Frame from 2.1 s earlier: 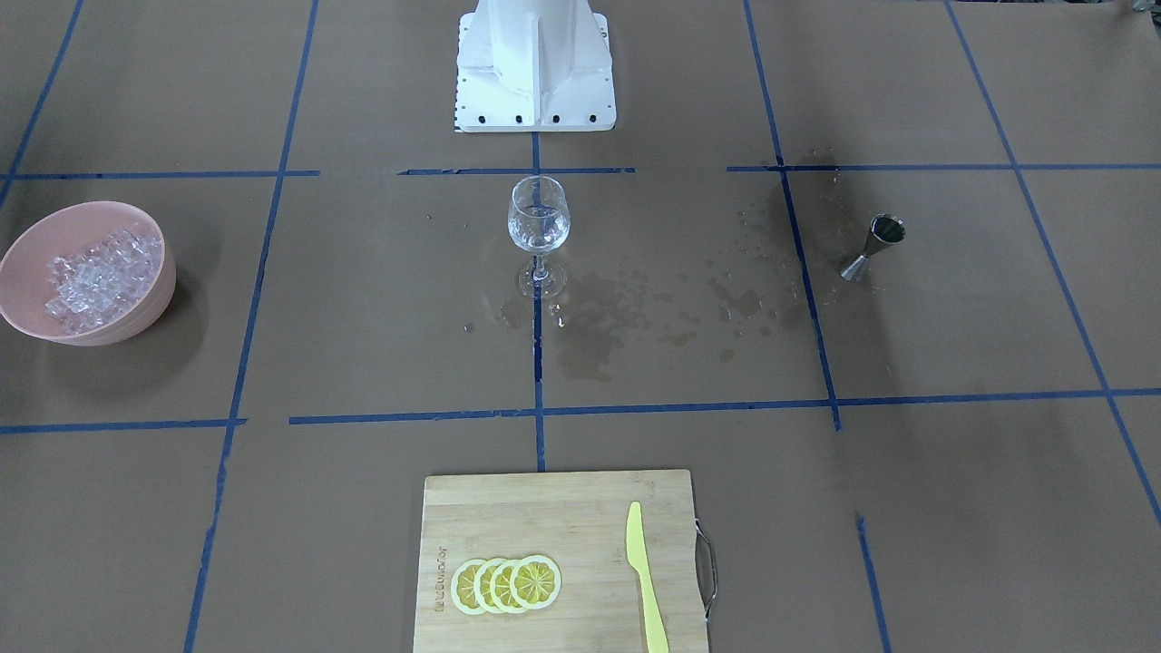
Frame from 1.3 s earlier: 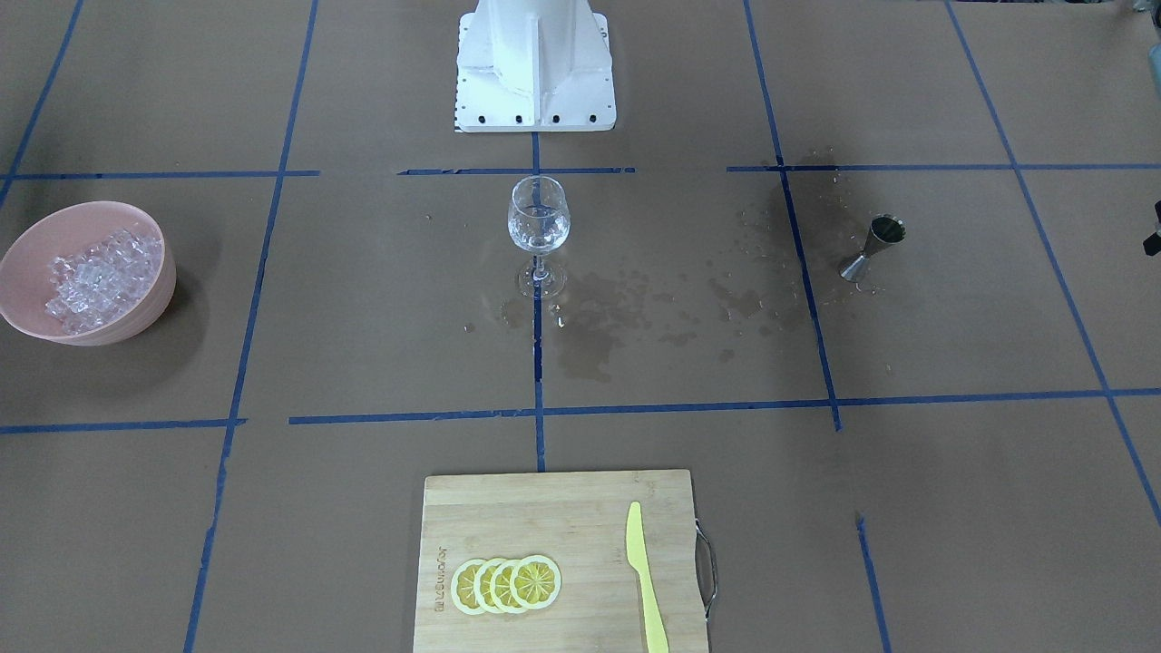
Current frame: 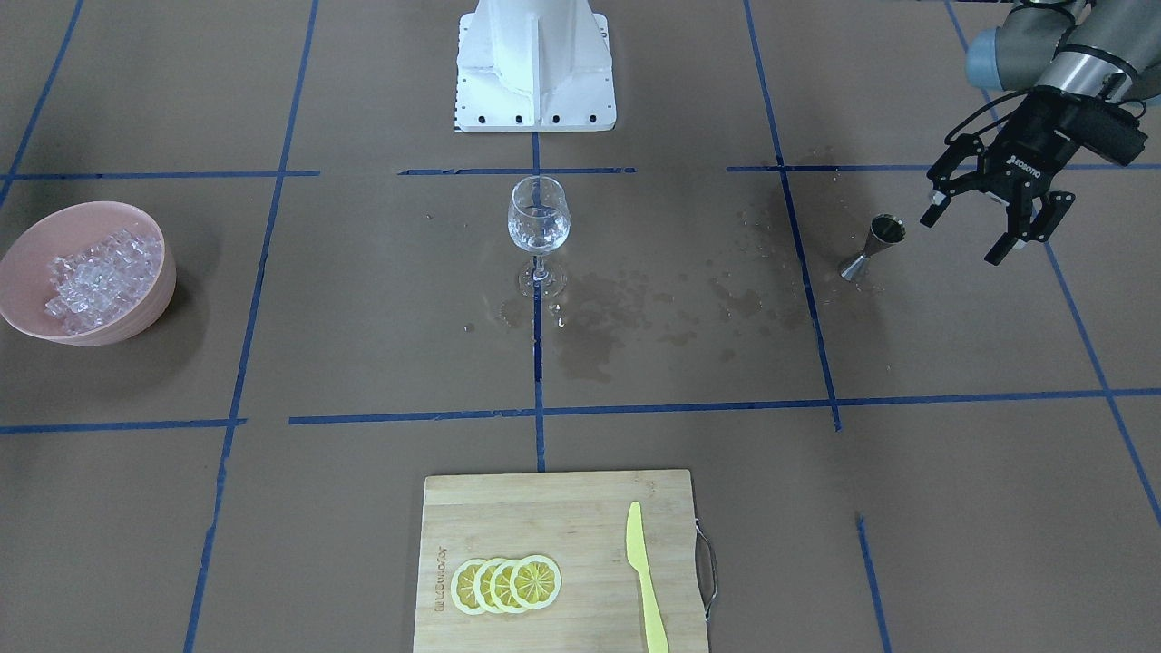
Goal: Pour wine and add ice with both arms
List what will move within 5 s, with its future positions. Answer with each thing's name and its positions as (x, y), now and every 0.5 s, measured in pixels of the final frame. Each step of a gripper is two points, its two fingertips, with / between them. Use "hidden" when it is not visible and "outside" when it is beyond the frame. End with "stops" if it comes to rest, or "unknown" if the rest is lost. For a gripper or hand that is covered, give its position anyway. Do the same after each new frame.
robot's left gripper: (988, 257)/(927, 223) (972, 231)/(910, 204) (948, 219)/(887, 196) (923, 225)/(863, 207) (904, 239)/(845, 225) (909, 246)/(849, 236) (894, 255)/(838, 246) (889, 259)/(841, 251) (887, 261)/(843, 254) (878, 262)/(850, 258) (874, 262)/(855, 259)

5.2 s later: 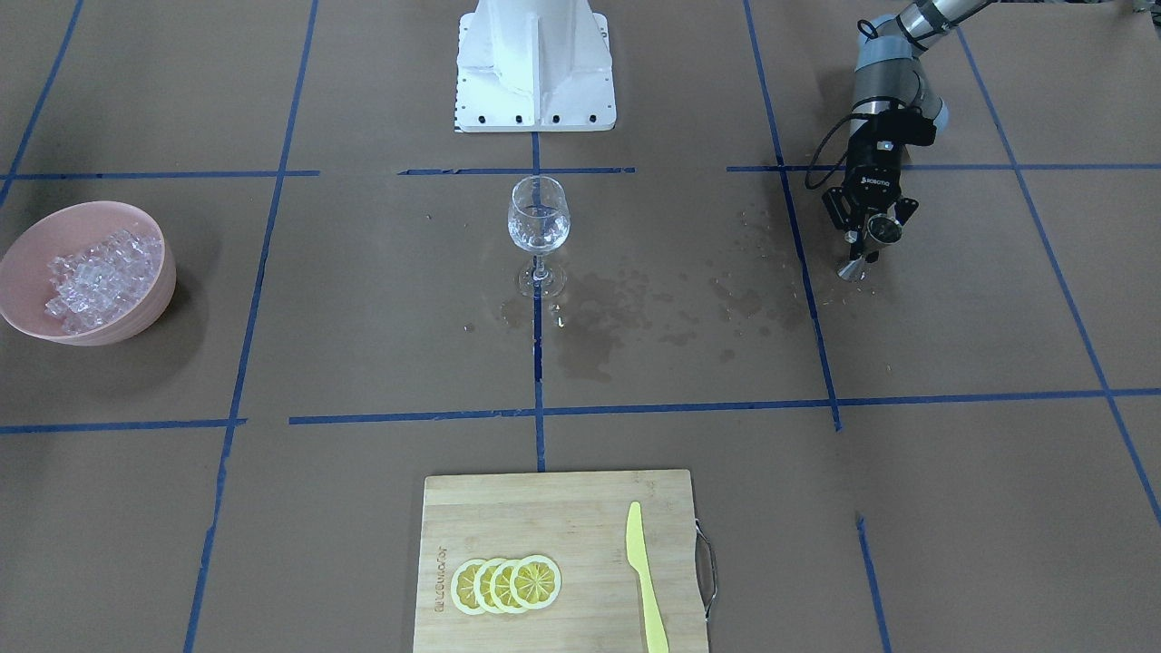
steel jigger: (871, 245) (874, 242) (867, 236) (850, 230) (804, 221) (757, 211) (713, 203) (687, 198) (645, 189) (613, 183) (600, 183)
robot's left gripper: (871, 262)/(857, 260) (873, 260)/(859, 257) (874, 256)/(861, 253) (850, 250)/(836, 247) (794, 237)/(780, 233) (758, 226)/(743, 223) (717, 223)/(701, 220) (672, 215)/(656, 212) (636, 204)/(620, 203) (623, 203)/(607, 203) (606, 202)/(592, 202)

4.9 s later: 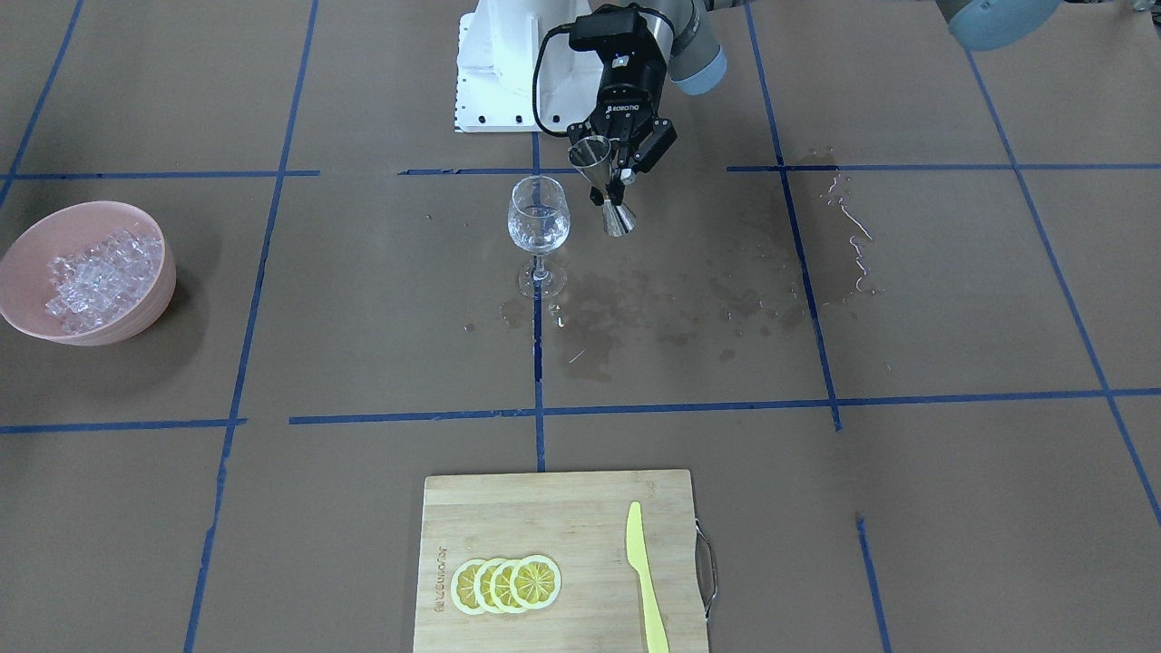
steel jigger: (602, 183) (591, 184) (587, 190) (588, 199) (589, 199) (591, 198) (592, 195) (596, 191) (605, 187) (618, 184) (721, 194)
robot's left gripper: (609, 202)/(594, 203) (601, 201)/(587, 203) (602, 206)/(590, 209) (601, 212)/(591, 217) (600, 212)/(593, 217) (600, 208)/(595, 215) (601, 206)/(599, 214) (605, 198)/(605, 207) (611, 195)/(609, 204) (629, 195)/(620, 202) (724, 209)/(707, 211)

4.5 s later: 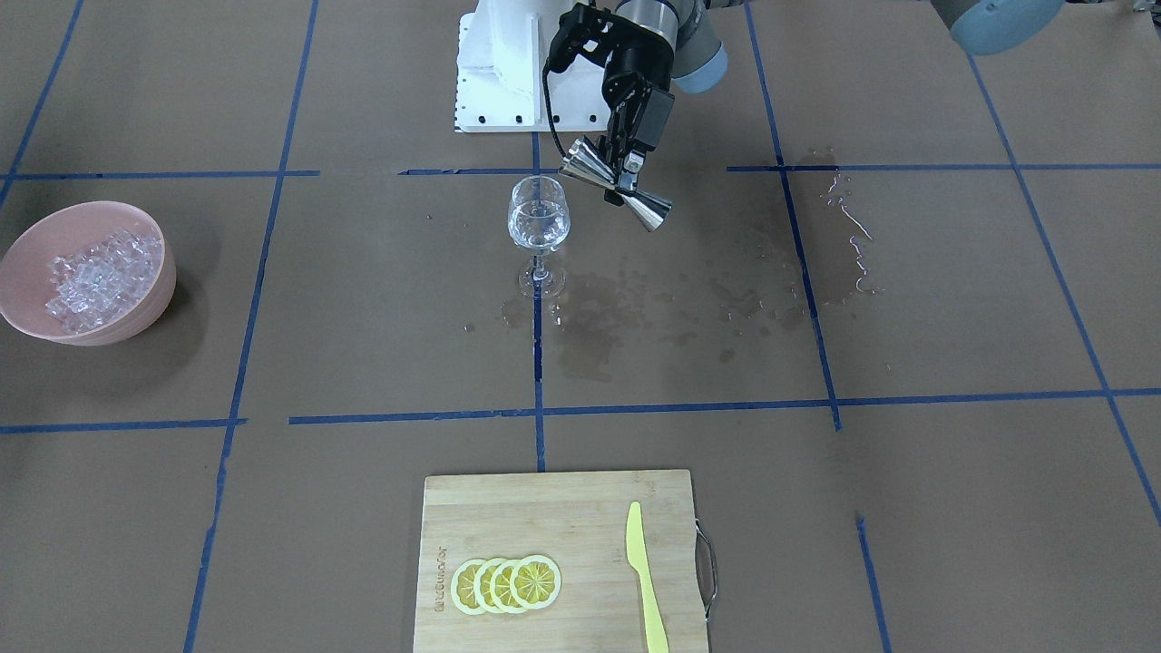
steel jigger: (613, 183) (716, 193) (819, 203) (923, 213) (925, 223) (911, 222) (897, 219) (894, 217) (890, 215) (885, 215) (879, 217)
robot's left gripper: (627, 194)/(618, 202) (718, 208)/(702, 210) (836, 230)/(819, 229) (927, 233)/(911, 230) (929, 241)/(914, 238) (919, 247)/(903, 245) (895, 238)/(882, 234) (900, 234)/(886, 231) (890, 232)/(877, 229) (878, 234)/(865, 231) (873, 234)/(860, 231)

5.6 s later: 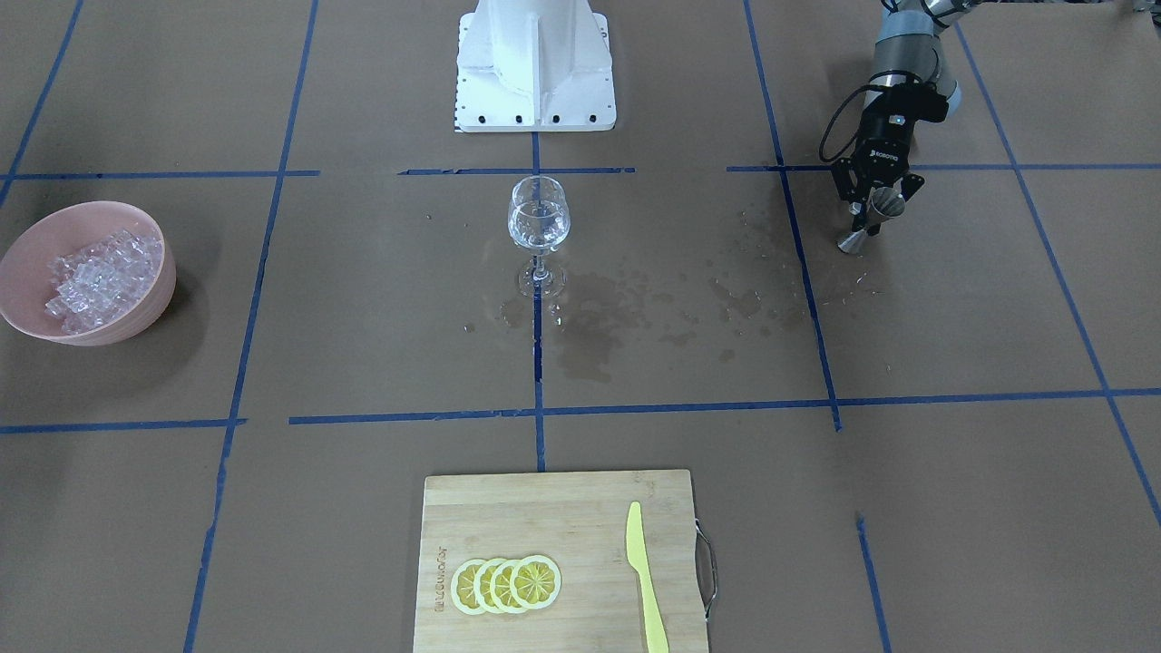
robot's left gripper: (872, 235)/(859, 232) (872, 235)/(856, 232) (883, 235)/(839, 224) (900, 221)/(847, 202) (938, 193)/(887, 169) (994, 196)/(944, 174) (1056, 251)/(993, 228) (1058, 259)/(994, 237) (1049, 265)/(986, 241) (1050, 264)/(988, 239) (1078, 283)/(1016, 258)
robot's right gripper: outside outside outside outside outside (65, 300)/outside (104, 282)/(41, 294) (118, 276)/(62, 280) (109, 278)/(72, 279) (109, 280)/(92, 280) (138, 269)/(119, 270)

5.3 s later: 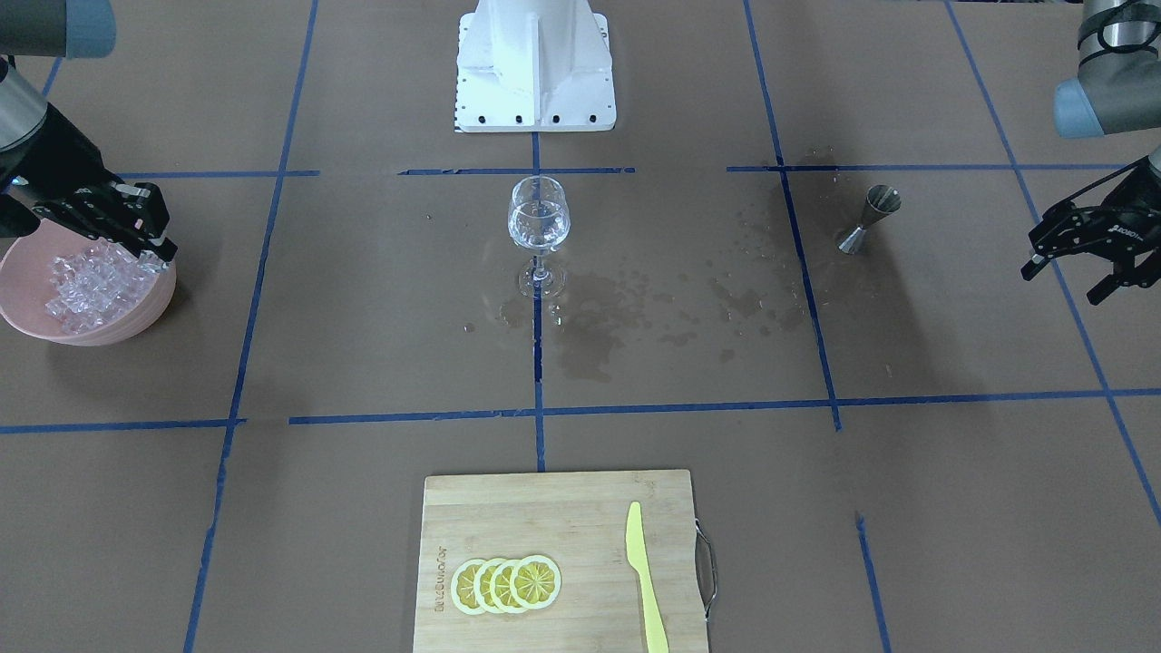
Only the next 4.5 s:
clear ice cube: (156, 259) (315, 227) (436, 203) (477, 196) (518, 190) (538, 203) (539, 222) stops
robot's left gripper: (1090, 299)/(1028, 276) outside/(1113, 287) outside outside outside stops
robot's right gripper: (171, 263)/(153, 264) (319, 238)/(302, 238) (473, 190)/(454, 190) (539, 164)/(519, 164) (567, 182)/(547, 181) (545, 193)/(523, 192) (550, 192)/(510, 189) (451, 218)/(399, 213) (221, 270)/(138, 271) outside

